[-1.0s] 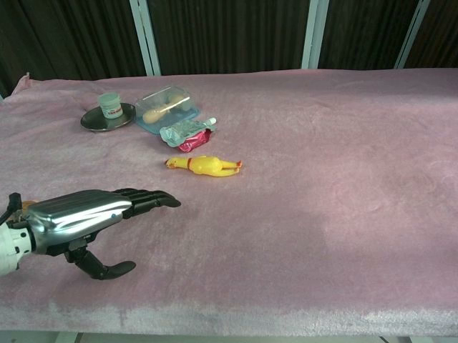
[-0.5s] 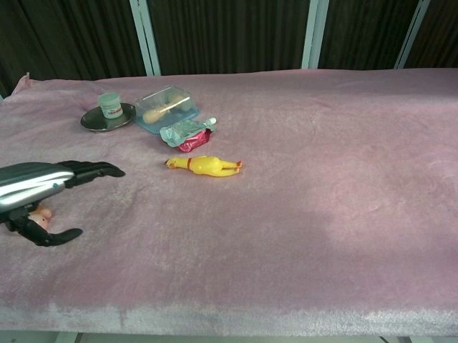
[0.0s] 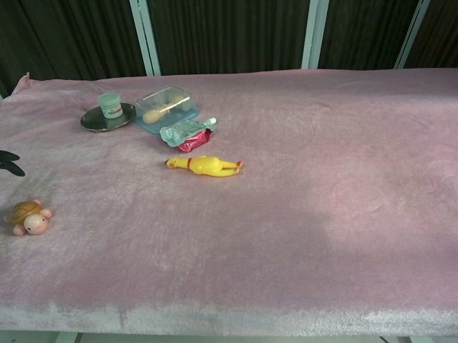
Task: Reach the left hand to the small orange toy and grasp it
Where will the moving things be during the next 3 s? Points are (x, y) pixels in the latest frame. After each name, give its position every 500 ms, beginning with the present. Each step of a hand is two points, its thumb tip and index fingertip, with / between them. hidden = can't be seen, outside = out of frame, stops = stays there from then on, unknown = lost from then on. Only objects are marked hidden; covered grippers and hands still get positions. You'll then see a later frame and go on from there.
orange and pink toy turtle: (28, 217) (30, 220) (40, 223) (53, 215) stops
left robot hand: (0, 230)/(24, 175) (9, 227)/(36, 204) (27, 223)/(48, 207) (40, 211)/(60, 201) (37, 211)/(62, 182) (28, 217)/(61, 160) outside

